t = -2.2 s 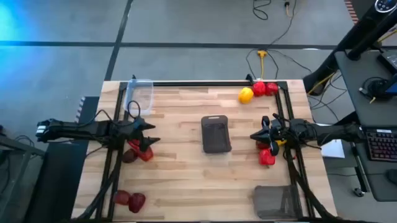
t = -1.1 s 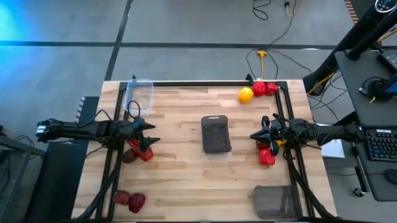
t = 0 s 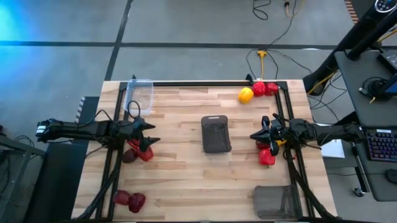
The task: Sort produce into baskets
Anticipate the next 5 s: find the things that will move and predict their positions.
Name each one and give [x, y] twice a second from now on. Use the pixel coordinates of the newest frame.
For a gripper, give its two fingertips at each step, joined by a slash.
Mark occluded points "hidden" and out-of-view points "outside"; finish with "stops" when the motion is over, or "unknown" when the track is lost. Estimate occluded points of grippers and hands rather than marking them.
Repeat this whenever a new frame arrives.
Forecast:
robot's left gripper: [156, 128]/[160, 139] [159, 119]/[163, 123] [160, 110]/[164, 114] [149, 123]/[162, 127] [130, 130]/[146, 136] [132, 126]/[140, 139] [137, 133]/[136, 148] [138, 143]/[132, 159] [145, 141]/[139, 157] [154, 144]/[147, 159] [148, 149]/[144, 162]

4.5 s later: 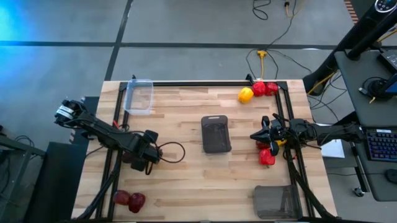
red-yellow apple: hidden hidden hidden [160, 102] [147, 90] [144, 90] [141, 90] [139, 90] hidden hidden [141, 90]
robot's left gripper: [154, 144]/[147, 159] [148, 149]/[144, 162] [162, 140]/[163, 154] [163, 94]/[171, 97] [141, 88]/[152, 88] [133, 91]/[144, 95] [134, 90]/[144, 96] [133, 88]/[144, 96] [134, 77]/[146, 84] [148, 112]/[156, 124] [139, 157]/[140, 174]
robot's right gripper: [249, 138]/[249, 138] [249, 138]/[249, 138] [249, 138]/[249, 138] [249, 138]/[249, 138] [258, 124]/[258, 124] [257, 112]/[257, 112] [257, 112]/[257, 111] [252, 112]/[253, 108] [245, 115]/[248, 110] [233, 120]/[237, 112] [219, 143]/[223, 131]

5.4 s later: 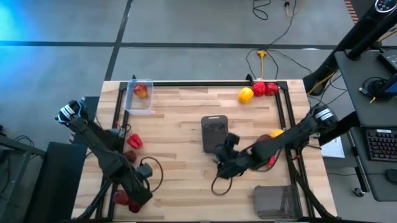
dark red apple: [136, 203] hidden [133, 212] [143, 189] [153, 147] [153, 107] [147, 99] hidden hidden hidden [139, 100]
robot's left gripper: [139, 185]/[147, 198] [133, 195]/[146, 204] [136, 203]/[148, 210] [139, 192]/[148, 200] [153, 137]/[163, 143] [151, 101]/[162, 104] [140, 91]/[152, 92] [133, 96]/[144, 95] [133, 97]/[145, 95] [129, 92]/[142, 90] [145, 100]/[156, 104]
robot's right gripper: [211, 160]/[215, 147] [210, 174]/[212, 161] [213, 175]/[213, 162] [218, 173]/[218, 162] [215, 175]/[217, 164] [209, 178]/[212, 168] [199, 169]/[202, 158] [195, 161]/[198, 150] [195, 161]/[198, 149] [196, 162]/[199, 147] [195, 160]/[199, 144]

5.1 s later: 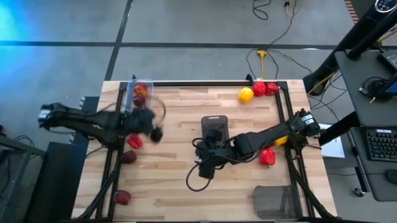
brownish-red fruit: [128, 157] hidden hidden hidden hidden hidden hidden hidden [143, 98] hidden hidden
robot's left gripper: [156, 118]/[163, 127] [132, 145]/[137, 158] [127, 152]/[130, 166] [128, 152]/[130, 164] [129, 154]/[130, 167] [149, 151]/[151, 162] [156, 111]/[165, 117] [149, 83]/[160, 86] [143, 77]/[153, 78] [141, 84]/[151, 85] [142, 87]/[152, 86]
robot's right gripper: [195, 160]/[199, 144] [193, 170]/[198, 154] [189, 176]/[194, 160] [183, 182]/[188, 166] [180, 177]/[185, 162] [177, 177]/[182, 161] [171, 158]/[176, 141] [177, 157]/[183, 141] [179, 154]/[184, 138] [179, 149]/[184, 133] [181, 149]/[186, 134]

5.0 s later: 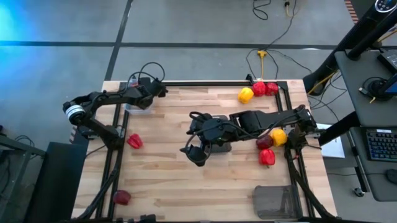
robot's right gripper: [181, 149]/[186, 134] [185, 153]/[190, 138] [192, 160]/[197, 144] [193, 162]/[197, 146] [193, 163]/[197, 147] [192, 162]/[197, 146] [192, 162]/[197, 146] [191, 159]/[196, 144] [191, 158]/[196, 143] stops

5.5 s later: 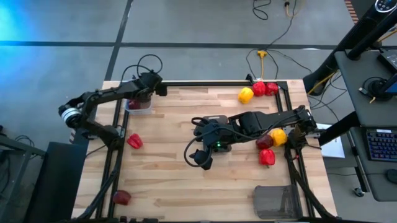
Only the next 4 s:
dark red apple: [264, 142] hidden hidden hidden hidden [264, 140] [264, 139] hidden [183, 110]
robot's left gripper: [147, 87]/[156, 87] [158, 100]/[166, 104] [174, 137]/[177, 147] [178, 147]/[180, 156] [179, 150]/[181, 160] [179, 157]/[180, 167] [175, 162]/[175, 172] [154, 127]/[155, 138] [143, 135]/[141, 143]
robot's right gripper: [190, 155]/[196, 141] [209, 159]/[216, 145] [234, 152]/[249, 145] [251, 141]/[266, 146] [257, 140]/[270, 147] [257, 136]/[268, 145] [251, 131]/[262, 137] [207, 101]/[218, 98] [167, 135]/[174, 125]

